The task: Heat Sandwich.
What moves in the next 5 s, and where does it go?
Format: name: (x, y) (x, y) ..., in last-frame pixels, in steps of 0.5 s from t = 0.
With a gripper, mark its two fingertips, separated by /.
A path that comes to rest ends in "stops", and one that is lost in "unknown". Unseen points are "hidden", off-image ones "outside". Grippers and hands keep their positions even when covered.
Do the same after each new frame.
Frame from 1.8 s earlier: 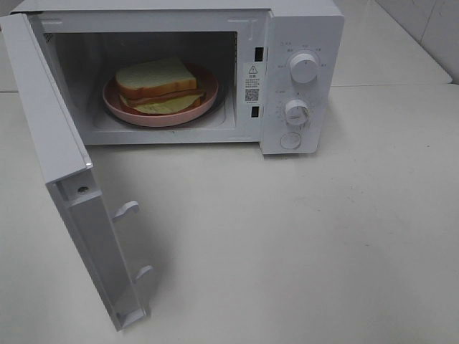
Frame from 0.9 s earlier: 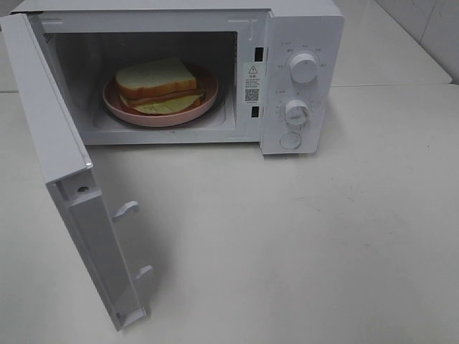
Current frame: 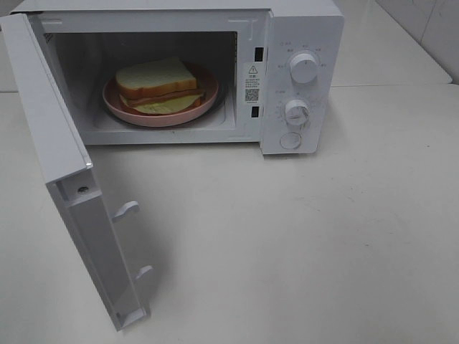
white microwave door: (74, 161) (74, 161) (74, 161) (74, 161) (74, 161) (74, 161) (74, 161) (74, 161) (74, 161) (83, 155) (128, 125)

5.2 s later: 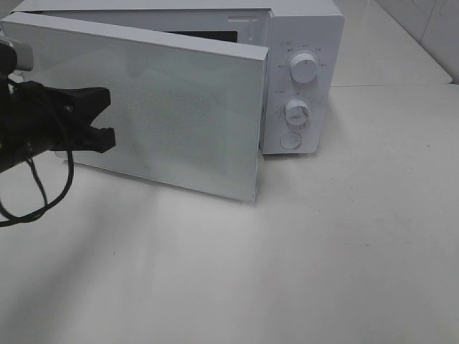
white microwave door: (142, 110) (145, 101) (147, 96) (147, 92) stops
left gripper: (107, 91)/(109, 100) (160, 71)/(163, 80) (198, 58)/(201, 67) (224, 54)/(227, 62) (239, 50)/(243, 58) (220, 50)/(224, 57) (216, 93)/(218, 102) (167, 141)/(165, 152) (97, 186)/(92, 198) outside outside

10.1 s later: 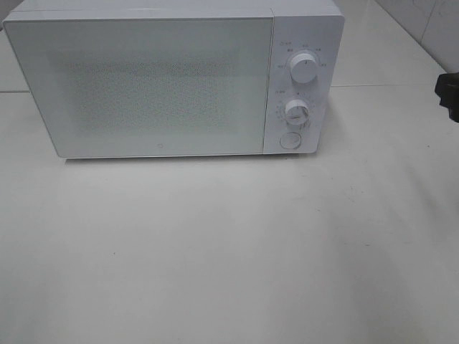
right gripper: (436, 89)/(441, 76) (390, 97)/(416, 92) (339, 108)/(387, 104) (302, 112)/(351, 110) (280, 107)/(328, 106) (271, 108)/(317, 108) (272, 111)/(317, 111) (273, 113)/(317, 113) (276, 109)/(314, 110) (285, 109)/(307, 110) (285, 108)/(307, 112)

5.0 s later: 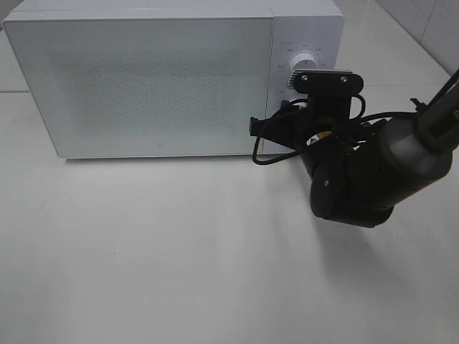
right gripper: (285, 108)/(307, 112) (288, 103)/(305, 119) (296, 101)/(298, 122) (301, 101)/(293, 122) (301, 101)/(293, 122) (301, 94)/(294, 131) (291, 95)/(296, 134) (274, 104)/(298, 130) (266, 166)/(282, 165) (285, 226)/(285, 216) (323, 269)/(316, 250)

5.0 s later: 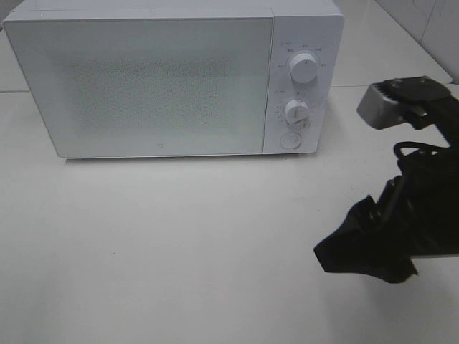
right gripper: (323, 269)/(316, 250) (425, 285)/(415, 256) outside outside outside outside outside outside outside outside (437, 83)/(441, 67)

